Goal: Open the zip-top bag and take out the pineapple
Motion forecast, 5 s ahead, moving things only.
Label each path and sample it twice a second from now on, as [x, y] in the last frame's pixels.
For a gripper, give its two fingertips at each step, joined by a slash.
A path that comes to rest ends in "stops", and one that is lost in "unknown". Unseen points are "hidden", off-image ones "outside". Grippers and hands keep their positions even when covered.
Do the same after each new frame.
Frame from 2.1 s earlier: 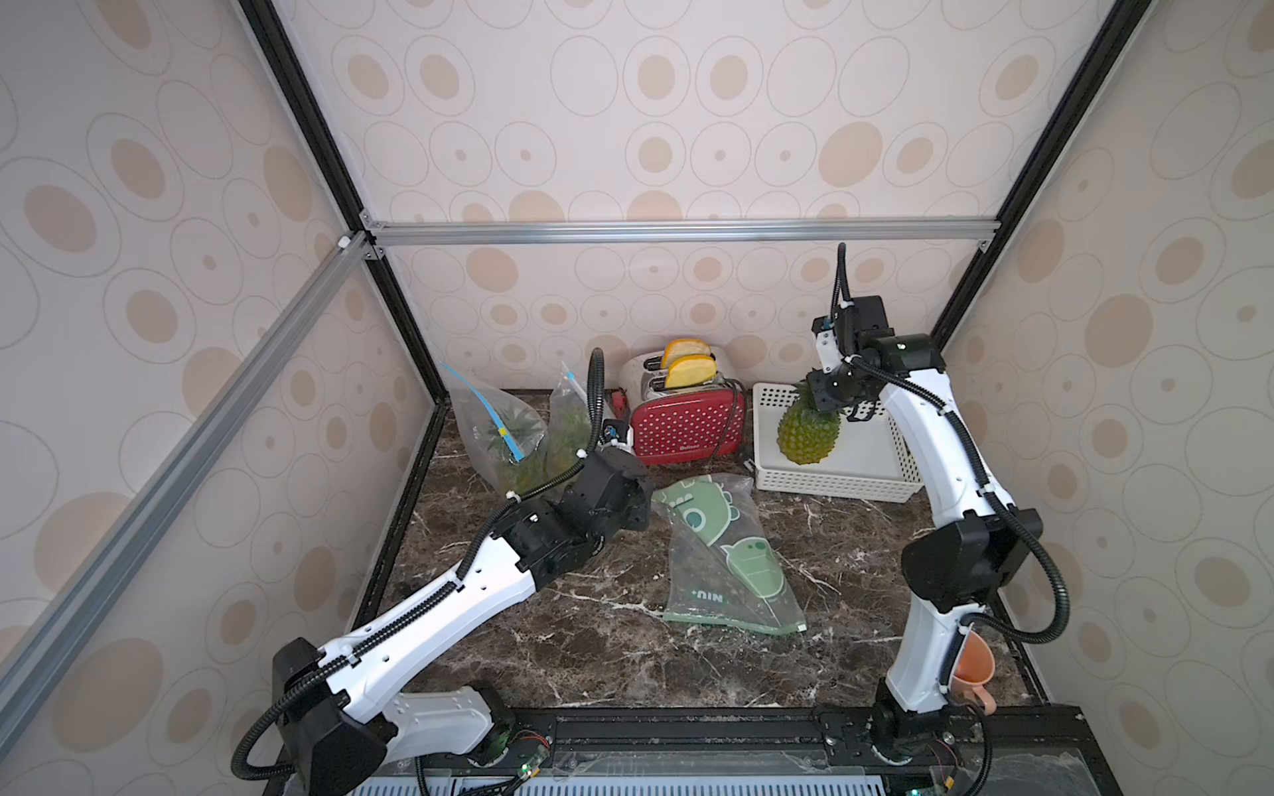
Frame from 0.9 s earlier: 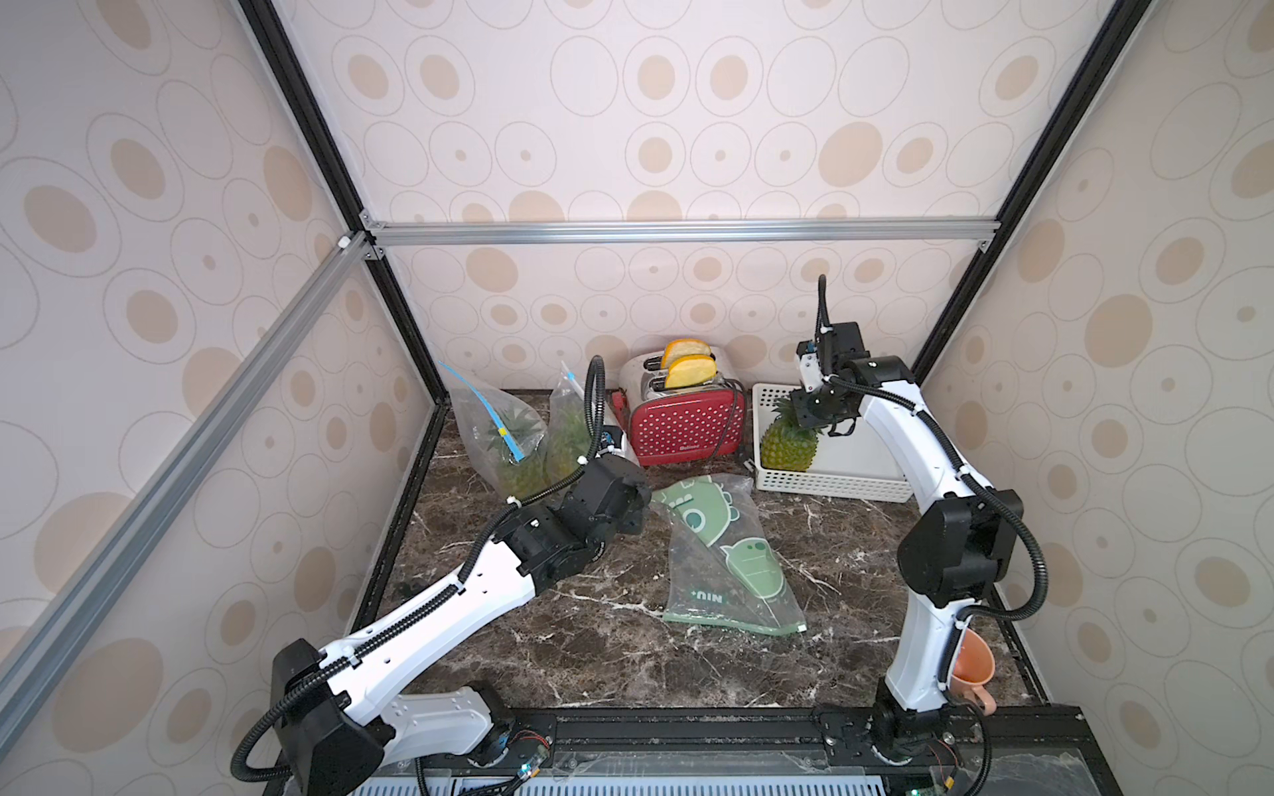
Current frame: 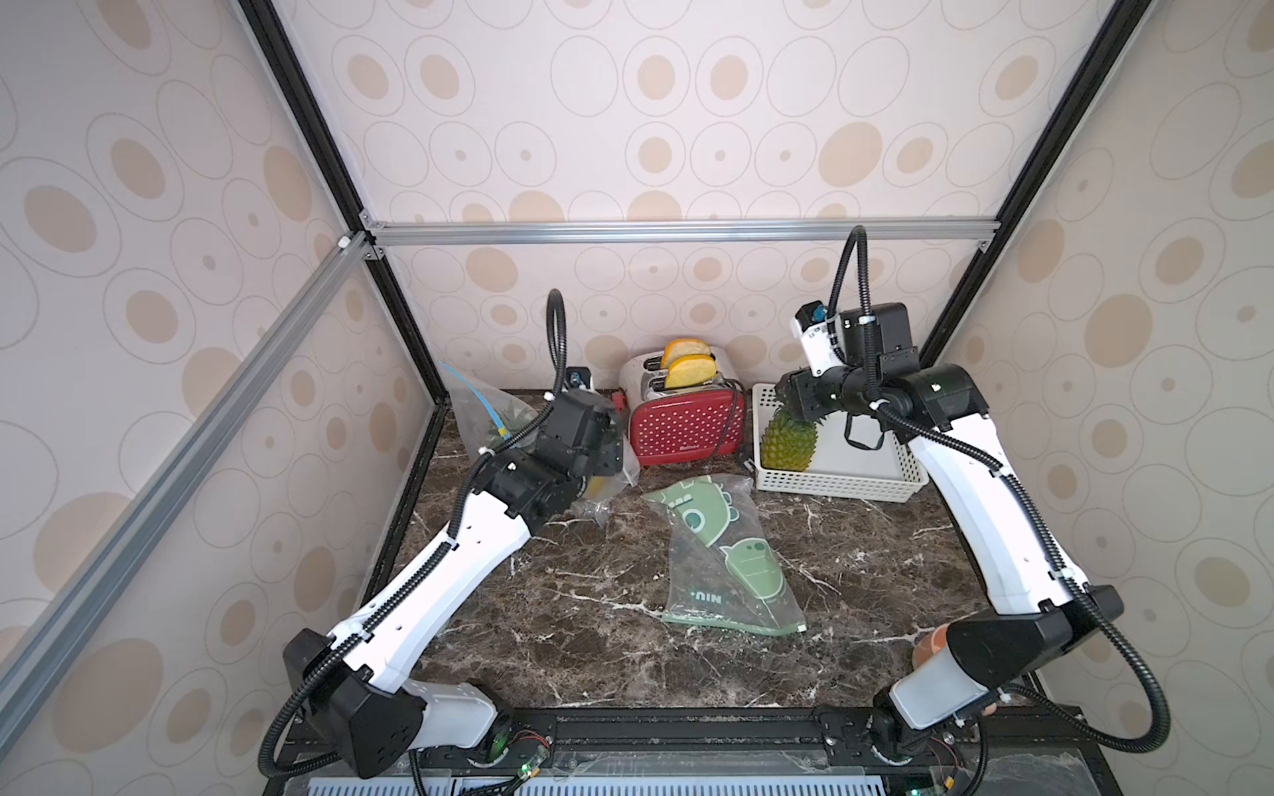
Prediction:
yellow pineapple: [585, 468] [579, 464] [581, 466] [579, 466] [583, 468] [590, 481] [635, 502] hidden hidden hidden [621, 571]
clear zip-top bag with blue slider: [591, 462] [587, 462] [587, 464] [583, 464] [593, 470] [600, 478] [634, 489] [630, 514] [629, 545] [623, 563] [627, 566]
robot's left gripper: [567, 436]/[609, 437] [570, 404]/[616, 403] [576, 426]/[613, 424] [561, 424]/[598, 422] [580, 426]/[583, 426] [581, 435]/[581, 435] [618, 454]/[619, 454] [623, 501]/[623, 501] [622, 548]/[622, 547] [608, 564]/[618, 558] [597, 556]/[641, 526]
robot's right gripper: [777, 388]/[807, 382] [771, 426]/[801, 418] [772, 439]/[801, 432] [769, 437]/[797, 431] [770, 437]/[798, 432] [772, 436]/[800, 430] [780, 438]/[807, 431] [781, 449]/[807, 441] [780, 461]/[806, 452] stops

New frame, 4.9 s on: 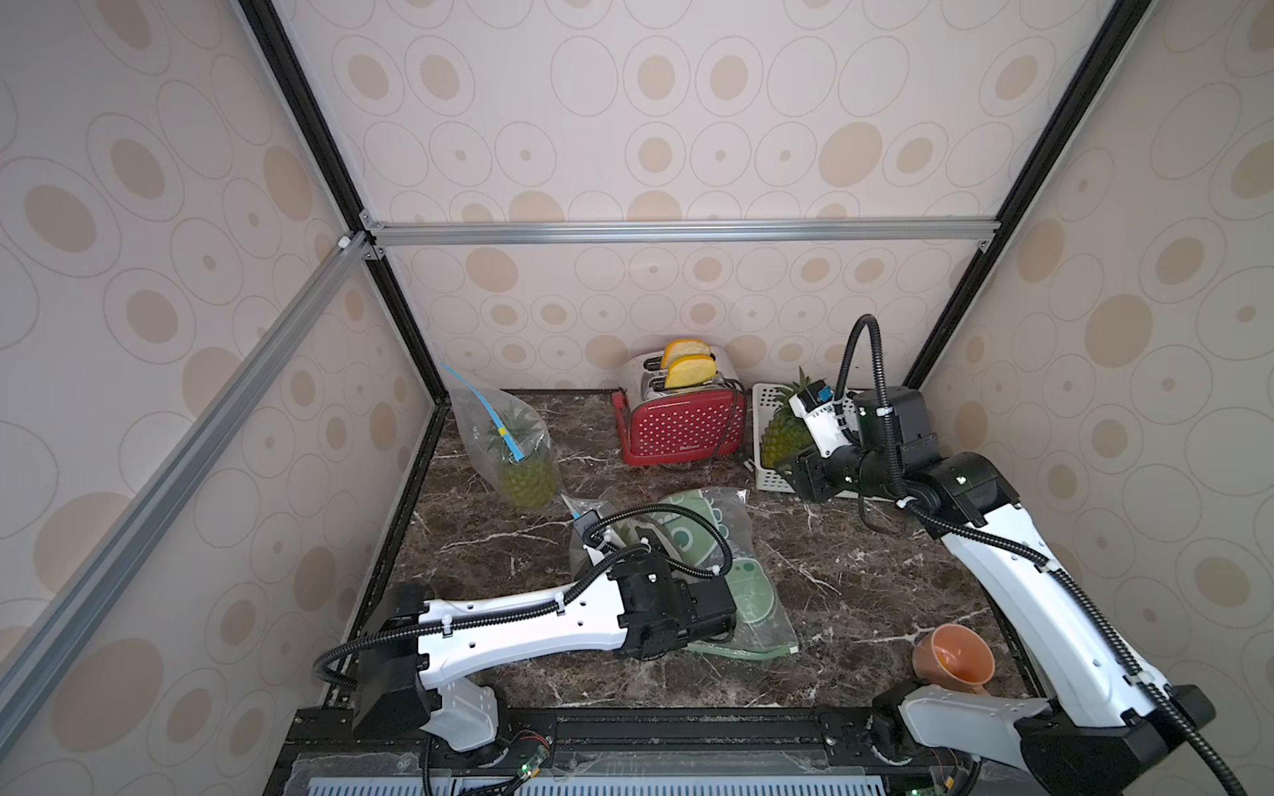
robot's left gripper: [593, 560]/[635, 533] [597, 524]/[649, 500] [457, 504]/[515, 481] [449, 515]/[508, 494] [447, 521]/[504, 500] [456, 521]/[512, 501] [458, 523]/[514, 503] [493, 519]/[544, 504] [526, 507]/[575, 509] [528, 503]/[576, 523] [570, 505]/[608, 534]
robot's right gripper: [774, 465]/[799, 456] [742, 465]/[764, 449] [624, 514]/[642, 489] [569, 512]/[587, 482] [572, 518]/[585, 497] [576, 513]/[583, 502] [573, 518]/[585, 501] [580, 508]/[582, 505] [616, 477]/[617, 475] [609, 499]/[609, 497] [601, 521]/[601, 519]

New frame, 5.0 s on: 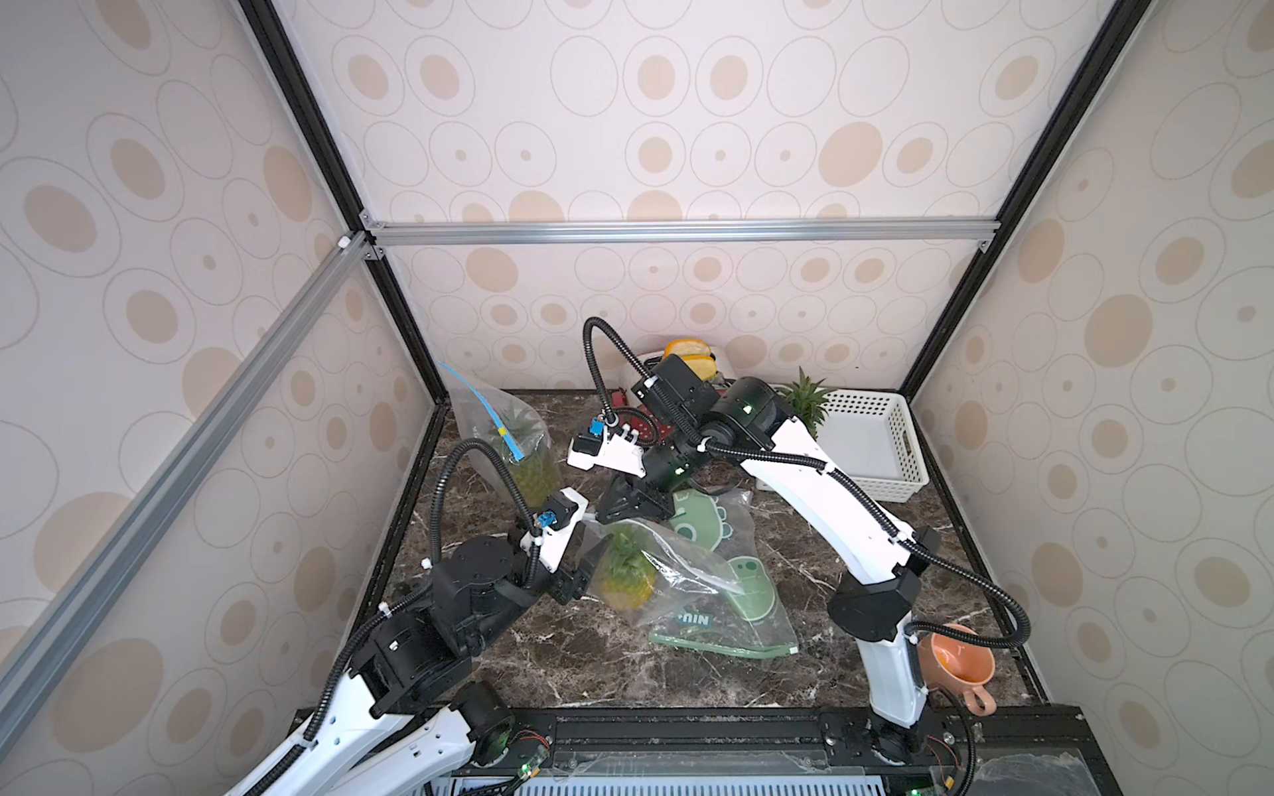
yellow pineapple: [627, 567] [627, 567] [627, 565] [626, 566] [621, 569] [600, 574] [596, 572] [601, 569] [600, 569] [587, 568] [579, 567]
clear zip-top bag with blue slider: [647, 563] [647, 563] [647, 563] [644, 562] [636, 560] [611, 562] [602, 558] [602, 556] [600, 557] stops
robot's left gripper: [570, 505]/[608, 534] [576, 501]/[611, 531] [603, 507]/[611, 517] [599, 508]/[599, 509] [583, 507]/[583, 507] [553, 510]/[553, 510] [537, 505]/[537, 505] [550, 498]/[550, 498] [541, 500]/[541, 500] [515, 508]/[530, 512] [492, 508]/[539, 518]
robot's right gripper: [601, 521]/[601, 519] [603, 524]/[604, 522] [604, 519]/[605, 517] [605, 515]/[605, 513] [603, 512]/[603, 510] [644, 516]/[645, 515] [694, 519]/[695, 518] [714, 511]/[715, 510] [700, 525]/[700, 523] [677, 526]/[681, 515] [648, 488]/[658, 467]

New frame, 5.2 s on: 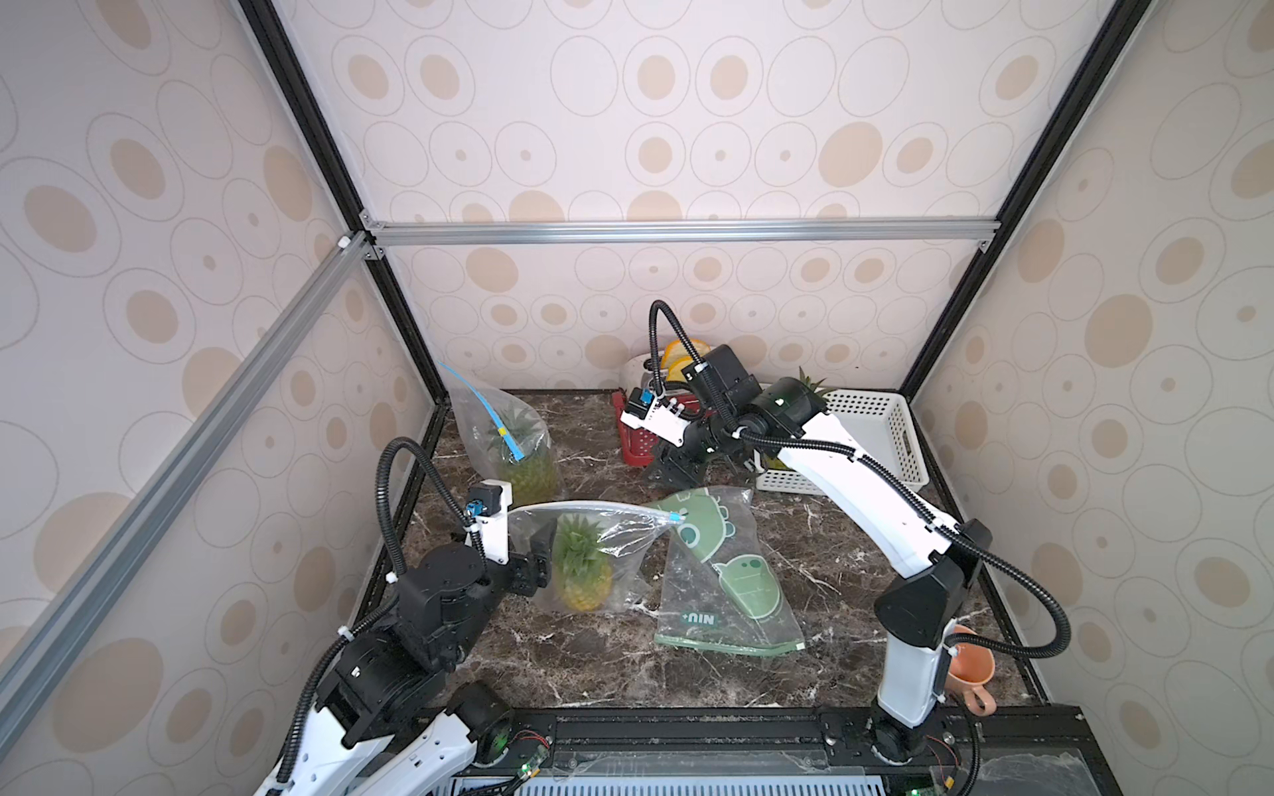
robot's left gripper: [503, 512]/[551, 520] [522, 537]/[566, 540] [517, 530]/[564, 532] [552, 532]/[593, 537] [574, 534]/[575, 534] [561, 541]/[561, 541] [561, 543]/[561, 543] [564, 543]/[564, 543] [557, 545]/[557, 545] [542, 552]/[542, 552] [539, 551]/[539, 551]
robot's right gripper: [644, 478]/[655, 458] [633, 507]/[640, 490] [621, 549]/[622, 531] [597, 541]/[600, 523] [585, 533]/[585, 533] [602, 514]/[603, 510] [587, 541]/[591, 523] [583, 549]/[584, 544] [588, 541]/[588, 541] [625, 500]/[625, 500] [625, 490]/[630, 486]

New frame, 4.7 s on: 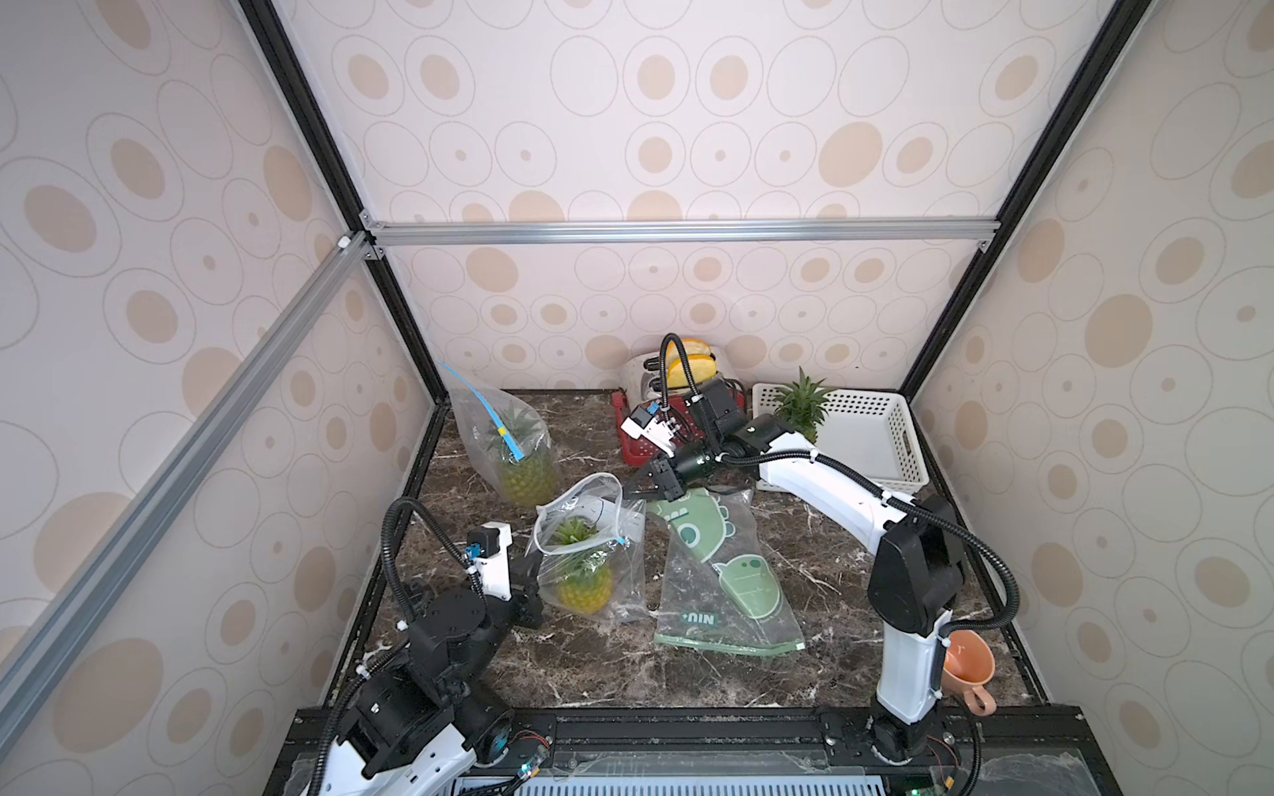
robot's right gripper: [625, 495]/[625, 495] [610, 489]/[617, 480] [574, 518]/[584, 508] [572, 532]/[586, 520] [564, 546]/[590, 528] [560, 559]/[593, 537] [566, 564]/[584, 552] [570, 565]/[597, 547] [571, 570]/[600, 548] [566, 560]/[597, 536] [568, 563]/[601, 537]

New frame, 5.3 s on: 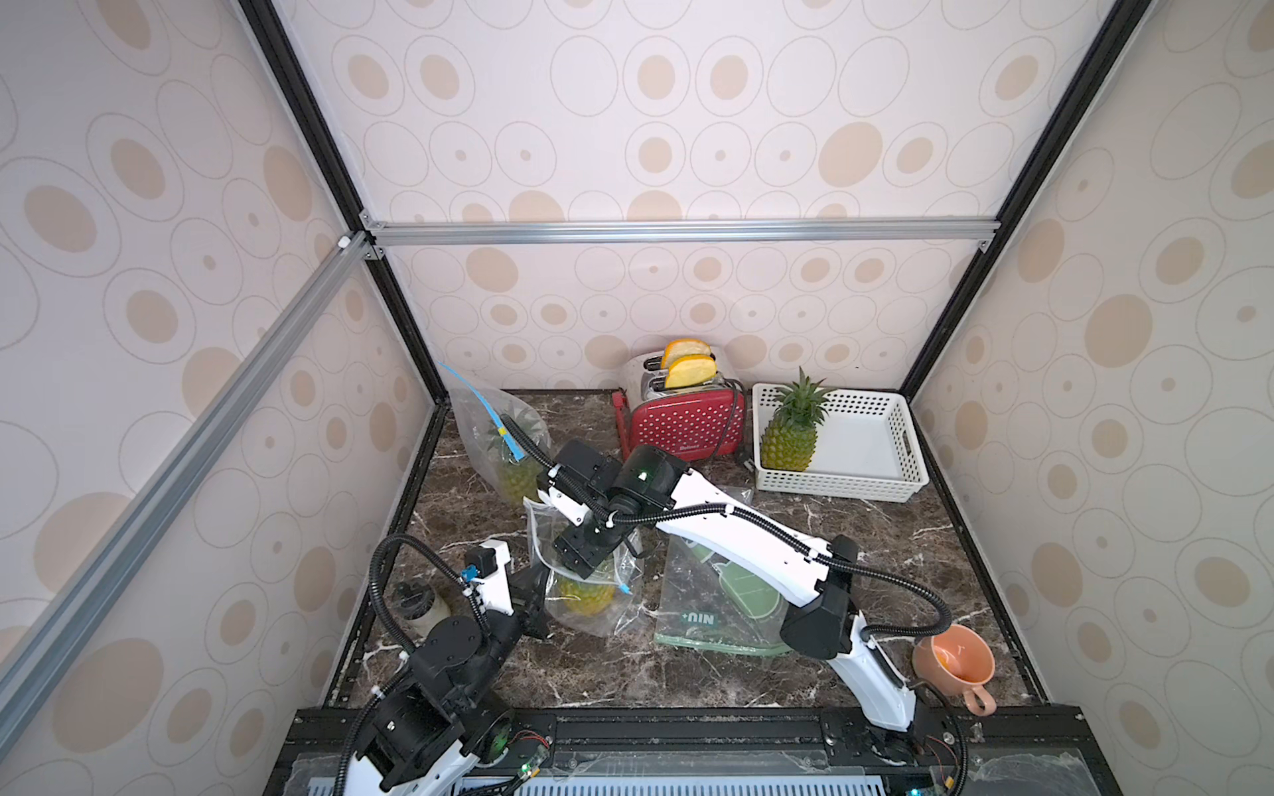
yellow pineapple: [585, 577] [585, 579] [583, 579] [597, 551] [610, 523] [628, 502] [654, 505] [674, 518] stops
clear zip-top bag with blue slider: [587, 567] [589, 571] [589, 573] [596, 551] [603, 528] [620, 507] [644, 507] [662, 519] [669, 528] [674, 535] [678, 533]
robot's left gripper: [547, 561]/[547, 561] [549, 564]/[549, 564] [549, 564]/[549, 564] [570, 559]/[571, 559] [583, 537]/[583, 537] [549, 530]/[584, 534] [537, 544]/[582, 539] [546, 524]/[586, 515] [566, 527]/[600, 510] [588, 520]/[613, 498] [588, 538]/[613, 514]
robot's right gripper: [567, 565]/[600, 541] [567, 567]/[592, 551] [580, 556]/[584, 555] [601, 528]/[605, 524] [612, 503]/[617, 500] [643, 478]/[647, 474] [659, 481]/[663, 477] [686, 504]/[689, 499] [686, 505]/[689, 500] [681, 506]/[684, 500] [680, 491]/[684, 486]

